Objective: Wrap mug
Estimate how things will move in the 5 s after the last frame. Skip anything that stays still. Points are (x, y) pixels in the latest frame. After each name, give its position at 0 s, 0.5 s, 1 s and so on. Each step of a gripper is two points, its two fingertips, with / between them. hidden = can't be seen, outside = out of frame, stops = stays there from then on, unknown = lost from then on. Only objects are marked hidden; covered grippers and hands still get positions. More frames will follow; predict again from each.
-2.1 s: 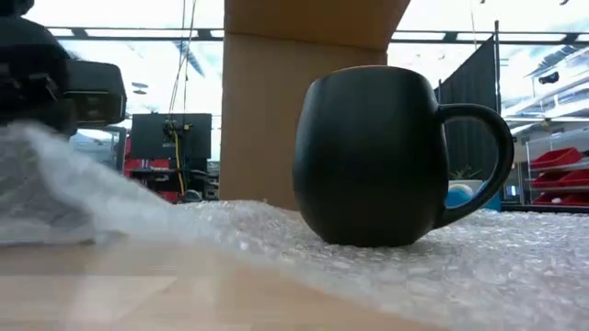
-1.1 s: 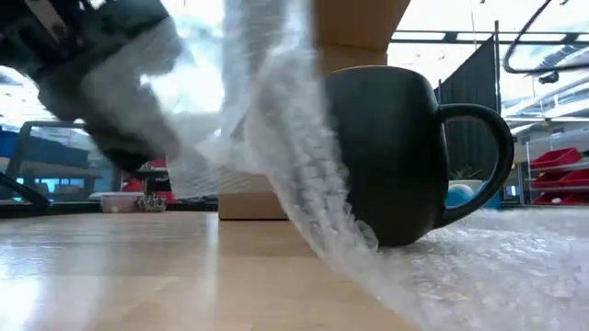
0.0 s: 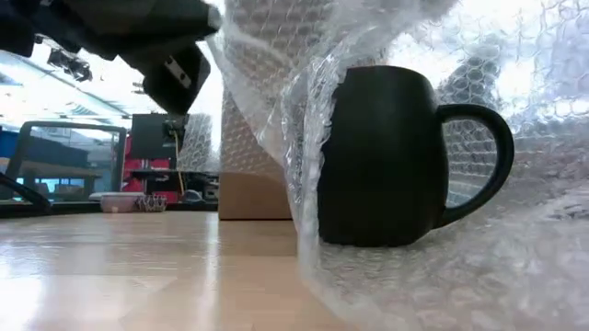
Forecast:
black mug: (388, 155) (388, 155) (388, 155) (387, 155) (385, 155) (380, 156) (374, 156) stops
bubble wrap sheet: (412, 156) (414, 158) (416, 159) (417, 160) (419, 161) (419, 163) (419, 165) (416, 166) stops
left gripper: (290, 22)/(285, 15) (322, 14)/(318, 6) (320, 9)/(316, 4) (319, 4)/(314, 2) (320, 1)/(316, 0) (335, 5)/(329, 2) (349, 9)/(342, 4) (354, 23)/(347, 16) (352, 44)/(346, 35) (352, 60)/(346, 49) (352, 48)/(348, 35)
right gripper: (400, 11)/(410, 20) (354, 32)/(366, 40) (359, 44)/(370, 52) (363, 56)/(374, 64) (365, 67)/(376, 74) (359, 69)/(370, 76) (352, 71)/(364, 77) (350, 69)/(362, 76) (351, 66)/(363, 72) (352, 63)/(364, 69) (354, 68)/(366, 74)

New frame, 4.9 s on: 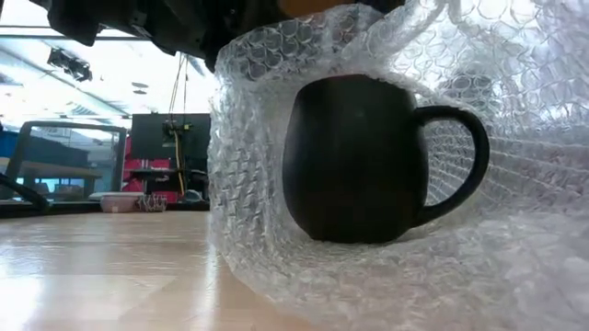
black mug: (372, 156) (373, 156) (366, 158) (366, 159) (374, 159) (371, 159) (363, 159) stops
bubble wrap sheet: (410, 167) (431, 172) (436, 169) (442, 167) (446, 164) (443, 158) (440, 158) stops
left gripper: (352, 60)/(350, 44) (354, 0)/(341, 0) (351, 57)/(341, 51) (325, 60)/(318, 50) (294, 33)/(287, 24) (316, 68)/(308, 61) (348, 85)/(341, 77) (351, 18)/(342, 16) (312, 7)/(304, 1) (326, 52)/(319, 44) (334, 47)/(326, 41)
right gripper: (352, 63)/(364, 69) (364, 92)/(375, 97) (361, 96)/(372, 101) (368, 99)/(380, 104) (384, 104)/(396, 108) (386, 104)/(399, 108) (381, 94)/(394, 98) (356, 81)/(369, 86) (367, 86)/(380, 89) (428, 32)/(452, 39) outside

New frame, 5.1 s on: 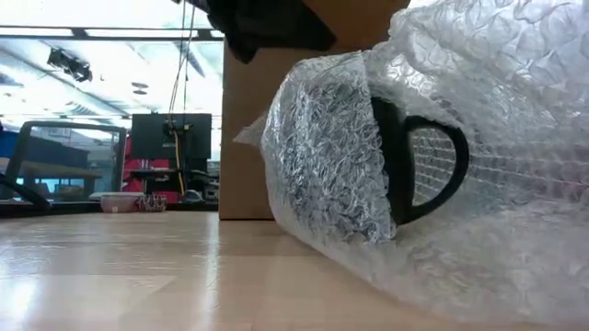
black mug: (360, 159) (357, 159) (333, 151) (337, 152) (352, 159) stops
bubble wrap sheet: (437, 162) (429, 170) (410, 141) (415, 146) (430, 153) (433, 155) (433, 156) (429, 156) (421, 164) (414, 171) (403, 169)
left gripper: (335, 43)/(327, 38) (339, 120)/(330, 115) (310, 120)/(303, 115) (321, 109)/(313, 104) (376, 55)/(367, 52) (374, 62)/(365, 59) (359, 85)/(350, 82) (345, 106)/(336, 103) (341, 113)/(332, 110) stops
right gripper: outside (534, 198)/(587, 211) (482, 97)/(563, 165) outside outside outside outside (549, 157)/(587, 192) (494, 158)/(552, 200) (467, 171)/(528, 216) (456, 189)/(500, 223)

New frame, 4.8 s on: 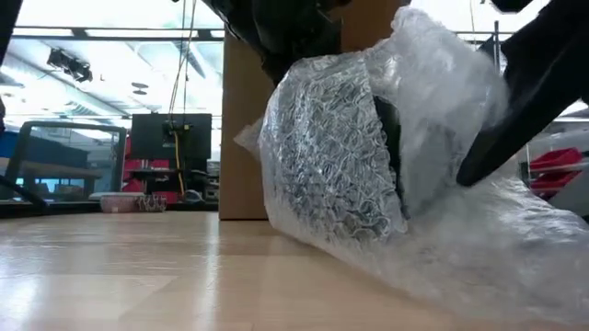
black mug: (352, 159) (352, 159) (355, 145) (372, 149) (371, 149) (382, 150) (385, 151) (385, 151) (385, 151) (382, 151) (380, 154)
bubble wrap sheet: (410, 172) (391, 165) (377, 115) (406, 136) (412, 129) (432, 149) (437, 154) (437, 154) (435, 154) (433, 154) (396, 150)
left gripper: (341, 114)/(331, 110) (341, 114)/(331, 110) (341, 106)/(331, 102) (352, 97)/(343, 94) (351, 93)/(341, 90) (353, 94)/(344, 90) (354, 94)/(345, 90) (358, 92)/(349, 89) (353, 92)/(344, 88) (346, 64)/(337, 60) (338, 11)/(325, 11)
right gripper: (460, 183)/(522, 227) (451, 198)/(467, 216) (448, 22)/(457, 27) (466, 122)/(479, 131) (396, 150)/(410, 161) (484, 78)/(498, 88) (525, 56)/(539, 65) (478, 15)/(491, 22) (402, 12)/(416, 18) (357, 23)/(371, 30) (372, 51)/(385, 58)

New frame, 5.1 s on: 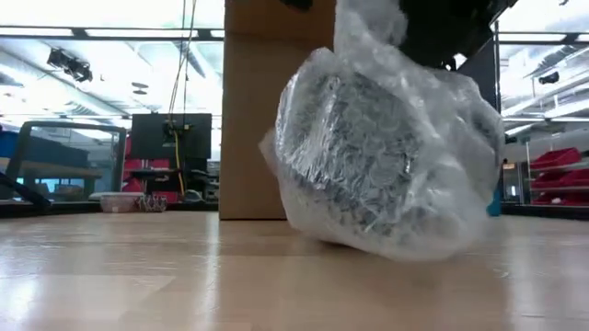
black mug: (380, 155) (380, 155) (390, 157) (396, 157) (395, 157) (394, 157) (401, 157) (399, 157) (398, 157) (400, 157) (379, 160)
bubble wrap sheet: (387, 149) (387, 150) (395, 151) (398, 150) (392, 146) (386, 142) (394, 145) (393, 145) (391, 147) (389, 150) (355, 157)
left gripper: (336, 0)/(322, 0) (387, 76)/(377, 74) (378, 96)/(369, 94) (373, 109)/(364, 106) outside outside (379, 20)/(370, 16) outside (368, 26)/(360, 22) (335, 68)/(329, 66) (312, 88)/(305, 91)
right gripper: (377, 57)/(390, 64) (396, 83)/(409, 88) (399, 93)/(411, 98) (397, 98)/(408, 102) (387, 93)/(398, 98) (377, 89)/(388, 94) (386, 92)/(397, 97) (382, 92)/(393, 97) (378, 95)/(389, 99) (386, 92)/(397, 97) (352, 60)/(361, 63)

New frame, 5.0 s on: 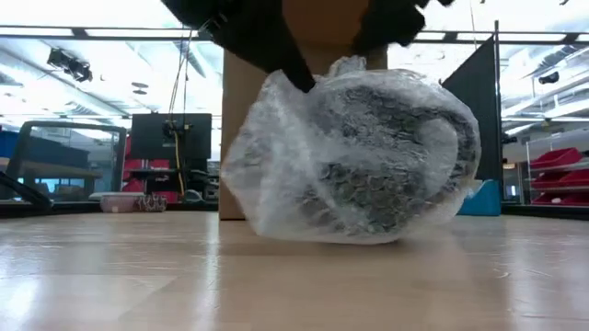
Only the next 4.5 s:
black mug: (379, 160) (367, 161) (355, 162) (364, 161) (373, 160) (376, 161) (374, 162) (373, 163) (389, 164) (398, 164)
bubble wrap sheet: (355, 157) (339, 157) (339, 165) (339, 162) (340, 160) (344, 160) (350, 163) (356, 165) (371, 164) (376, 164)
left gripper: (312, 88)/(305, 91) (296, 81)/(290, 85) (291, 114)/(283, 110) (285, 114)/(274, 112) (279, 115)/(266, 114) (270, 100)/(259, 101) (260, 74)/(252, 77) (250, 48)/(244, 53) (250, 43)/(245, 48) (254, 45)/(249, 51)
right gripper: (352, 60)/(361, 63) (334, 79)/(345, 84) (352, 106)/(364, 110) (339, 69)/(352, 73) (327, 33)/(340, 36) (326, 37)/(339, 40) (334, 67)/(346, 71) (341, 97)/(353, 101) (361, 91)/(371, 96) (358, 85)/(368, 88)

